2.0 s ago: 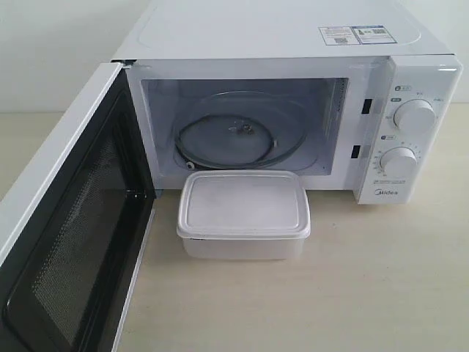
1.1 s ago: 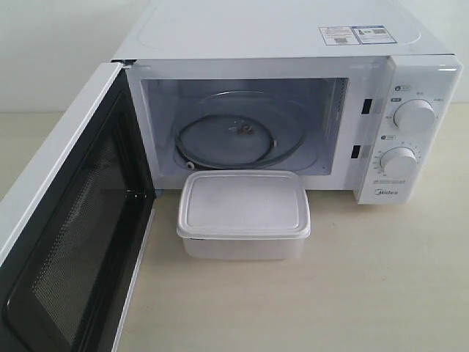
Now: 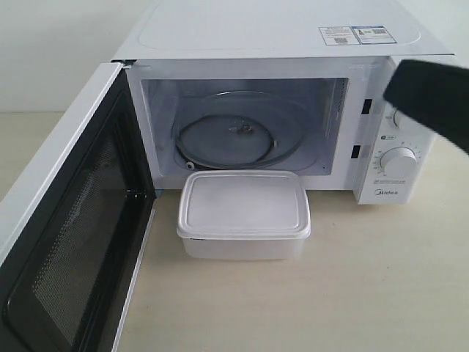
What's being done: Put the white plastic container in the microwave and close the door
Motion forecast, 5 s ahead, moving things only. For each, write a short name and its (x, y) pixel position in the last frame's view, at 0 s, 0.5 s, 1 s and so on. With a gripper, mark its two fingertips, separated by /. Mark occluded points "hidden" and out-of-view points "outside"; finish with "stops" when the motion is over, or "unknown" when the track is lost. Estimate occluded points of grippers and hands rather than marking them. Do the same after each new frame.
robot's right gripper: (392, 74)/(392, 74) (380, 47)/(380, 47) (399, 102)/(399, 102) (394, 152)/(394, 153) (435, 142)/(436, 142) (398, 175)/(399, 175) (286, 243)/(287, 243) (236, 271)/(236, 271) (283, 256)/(311, 261) (280, 228)/(307, 233) (304, 209)/(332, 214)

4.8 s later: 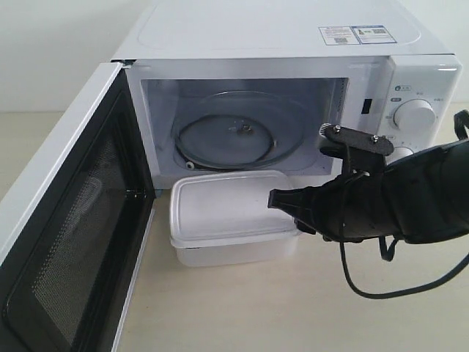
white plastic container: (235, 219) (240, 224) (240, 224) (240, 224) (240, 224) (232, 233) (221, 247) (221, 247) (219, 246) (217, 246) (209, 251)
robot's right gripper: (299, 216)/(327, 222) (297, 201)/(324, 204) (233, 198)/(261, 196) (233, 224)/(259, 216) (246, 238)/(271, 228) (261, 254)/(286, 240) (276, 245)/(303, 237) (250, 263)/(272, 273) (249, 242)/(269, 255) (253, 235)/(273, 249) (253, 237)/(259, 241)

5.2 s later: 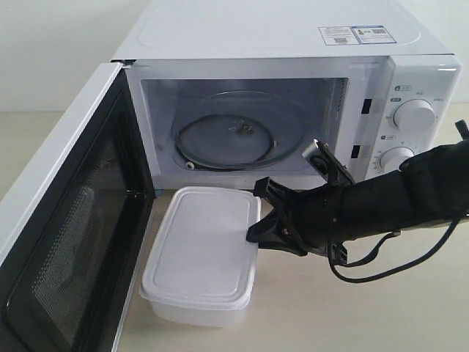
white plastic container: (203, 257) (229, 254) (225, 268) (216, 267) (227, 269) (180, 242) (255, 195) (247, 169) (250, 137) (242, 129) (231, 122)
robot's right gripper: (251, 237)/(256, 241) (274, 231)/(280, 234) (278, 243)/(284, 246) (265, 239)/(271, 241) (275, 249)/(283, 251) (232, 231)/(240, 235) (297, 210)/(302, 216) (276, 192)/(279, 199) (276, 143)/(278, 150) (266, 132)/(268, 139) (242, 127)/(244, 133)

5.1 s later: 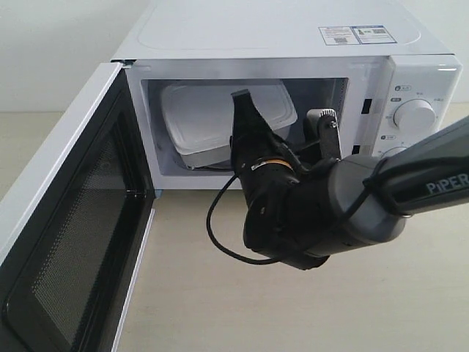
white plastic container: (229, 121) (243, 117) (244, 120) (246, 124) (247, 126) (247, 126) (247, 126) (247, 126) (247, 125) (247, 120) (245, 120)
robot's right gripper: (247, 130)/(248, 136) (259, 124)/(261, 130) (260, 122)/(263, 134) (254, 118)/(260, 136) (222, 130)/(234, 144) (226, 149)/(243, 151) (266, 162)/(266, 162) (232, 149)/(232, 149) (233, 145)/(233, 145) (246, 138)/(246, 137) (237, 147)/(237, 147)

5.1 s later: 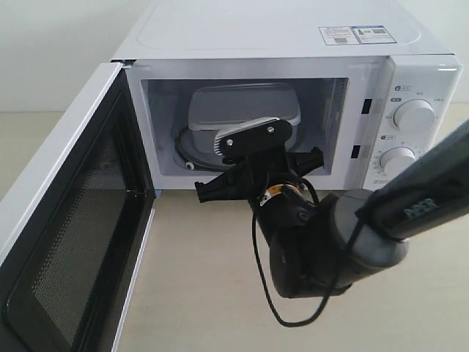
robot's right gripper: (242, 143)/(242, 143) (243, 169)/(243, 169) (205, 225)/(206, 225) (207, 219)/(208, 218) (407, 205)/(407, 205) outside outside outside outside stops

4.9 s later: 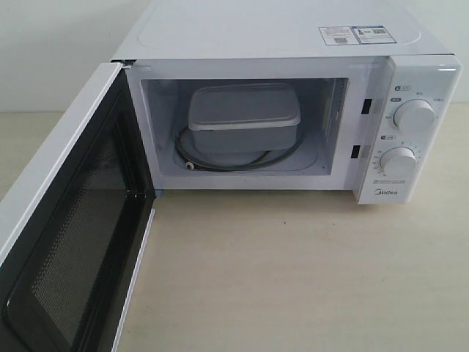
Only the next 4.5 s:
microwave door: (75, 231) (75, 231) (75, 231) (75, 231) (75, 231) (75, 231) (113, 234) (203, 220) (256, 170) (260, 143)
robot's left gripper: outside outside outside outside outside outside (22, 201)/(22, 204) (170, 186)/(170, 189) (214, 135)/(215, 138) (216, 118)/(217, 121)

